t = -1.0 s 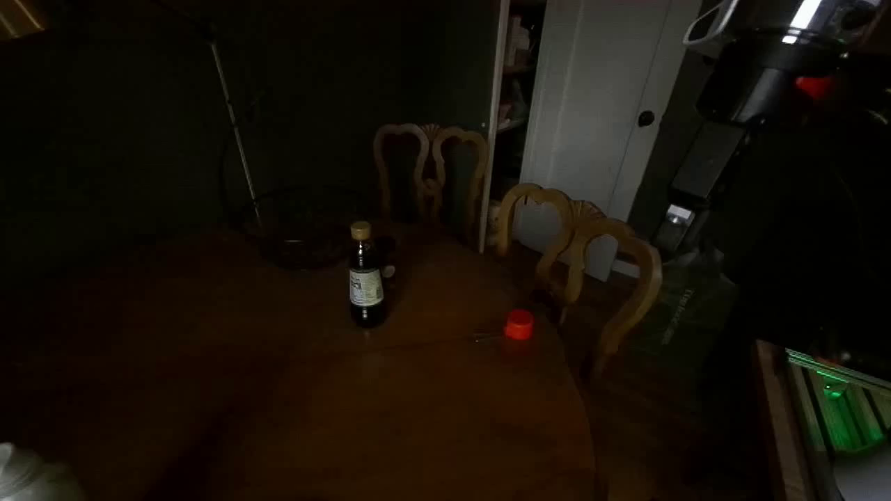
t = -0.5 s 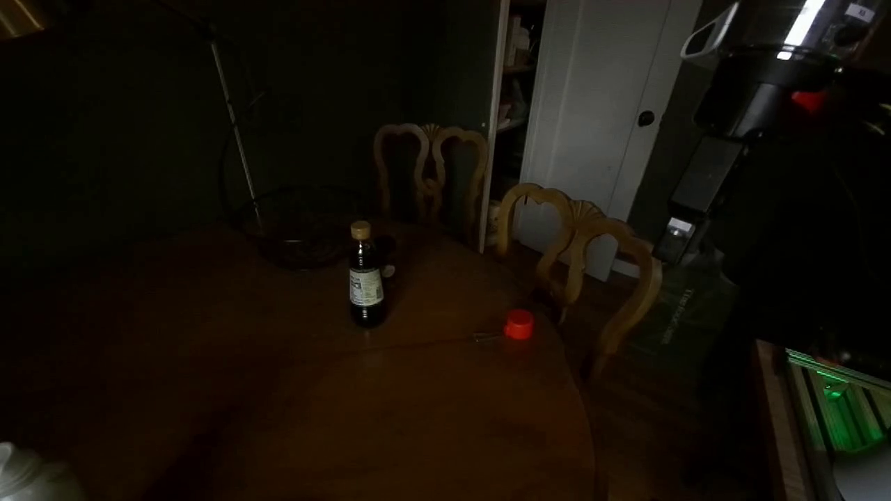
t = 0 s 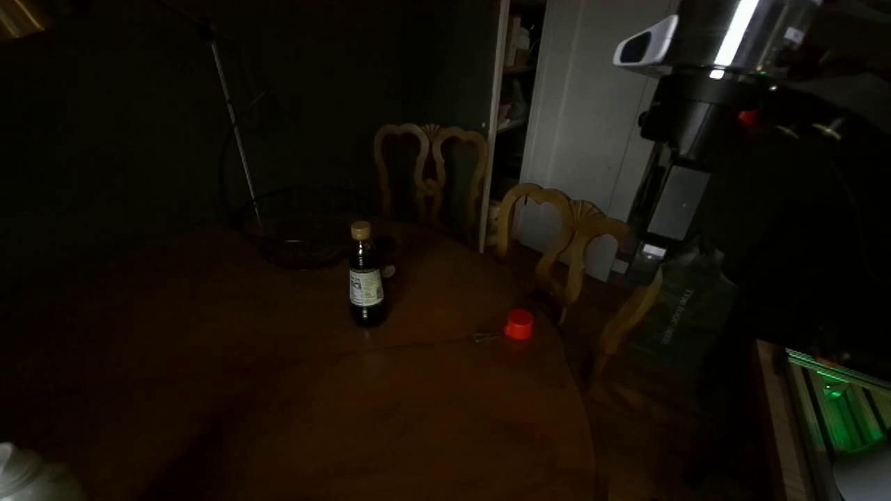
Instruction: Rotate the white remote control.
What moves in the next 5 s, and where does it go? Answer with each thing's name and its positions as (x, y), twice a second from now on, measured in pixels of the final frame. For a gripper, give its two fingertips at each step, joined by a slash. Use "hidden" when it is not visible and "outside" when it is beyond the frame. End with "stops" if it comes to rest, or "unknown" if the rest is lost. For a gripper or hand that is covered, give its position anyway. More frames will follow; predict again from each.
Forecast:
gripper: (635, 256)/(637, 284) (542, 294)/(560, 340) (464, 353)/(494, 412) (454, 355)/(484, 413) (373, 386)/(402, 454) (288, 456)/outside (237, 497)/outside outside outside outside (272, 456)/(308, 475)

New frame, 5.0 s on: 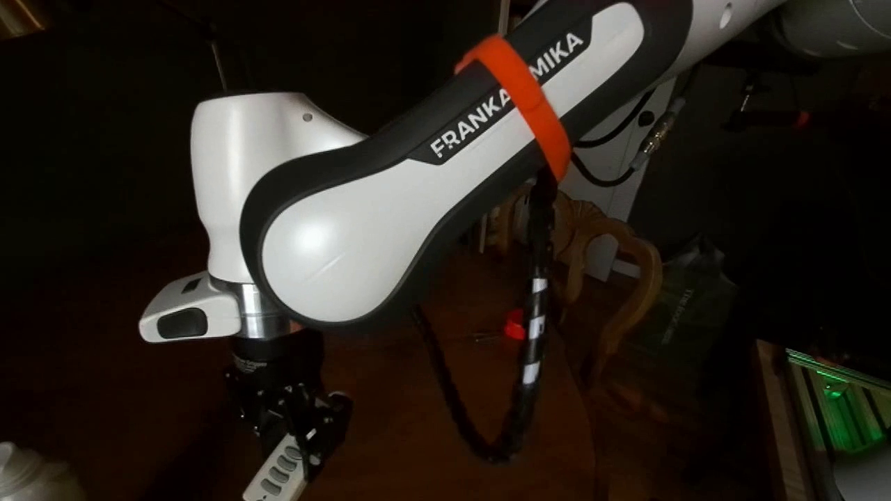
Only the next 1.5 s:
white remote control: (277, 480) (296, 467) (314, 441) (336, 433)
gripper: (272, 456)/(308, 475) (289, 452)/(328, 464) (294, 434)/(337, 435) (315, 447)/(356, 433)

